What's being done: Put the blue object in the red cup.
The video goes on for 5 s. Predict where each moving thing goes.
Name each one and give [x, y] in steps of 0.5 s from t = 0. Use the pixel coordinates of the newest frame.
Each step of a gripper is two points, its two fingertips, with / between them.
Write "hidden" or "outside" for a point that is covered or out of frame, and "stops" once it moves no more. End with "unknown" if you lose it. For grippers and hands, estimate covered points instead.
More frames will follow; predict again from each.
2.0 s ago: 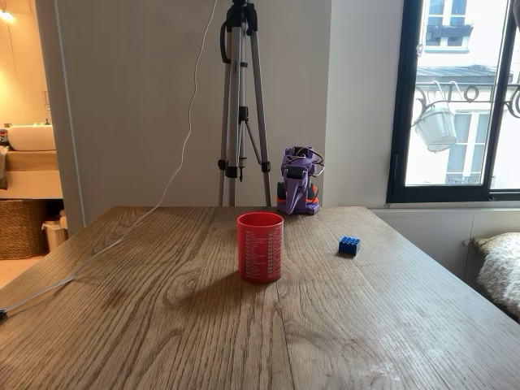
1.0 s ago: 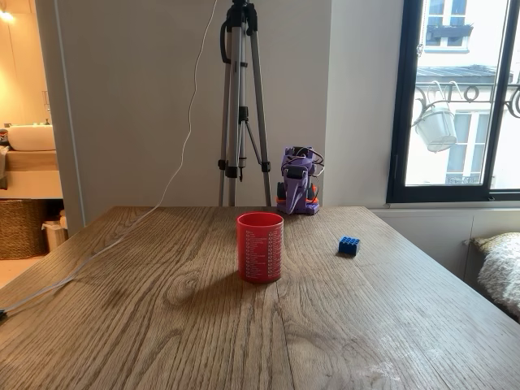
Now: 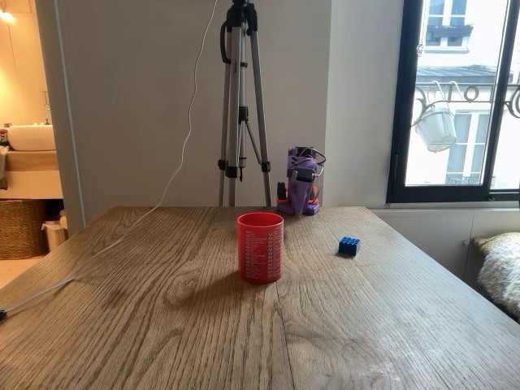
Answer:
blue toy brick: [349, 246] [349, 246] [349, 246] [349, 246] [349, 246] [349, 246] [349, 246] [349, 246] [345, 235] [334, 206] [310, 198]
purple robot gripper: [298, 219]/[297, 215] [326, 216]/[325, 213] [354, 213]/[353, 210] [355, 221]/[353, 218] [348, 232]/[347, 228] [354, 239]/[352, 237] [352, 245]/[351, 243] [346, 251]/[347, 246] [338, 243]/[340, 237] [327, 214]/[330, 211] [303, 202]/[307, 201]

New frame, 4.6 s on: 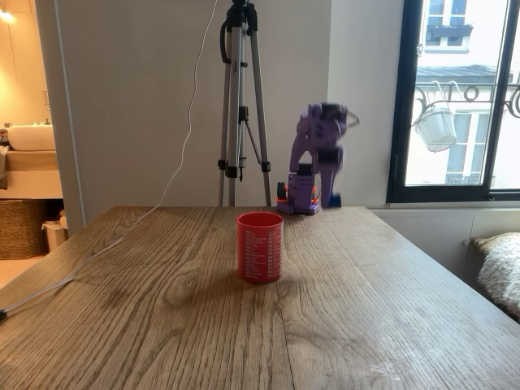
blue toy brick: [331, 200] [305, 197] [278, 195] [281, 199] [275, 209] [264, 219] hidden hidden hidden hidden hidden
purple robot gripper: [325, 208]/[327, 206] [298, 201]/[302, 200] [270, 194]/[276, 194] [277, 198]/[280, 199] [267, 203]/[277, 203] [252, 208]/[269, 206] [286, 195]/[294, 193] [321, 181]/[320, 180] [326, 184]/[324, 183] [325, 192]/[323, 190] [324, 199]/[321, 197]

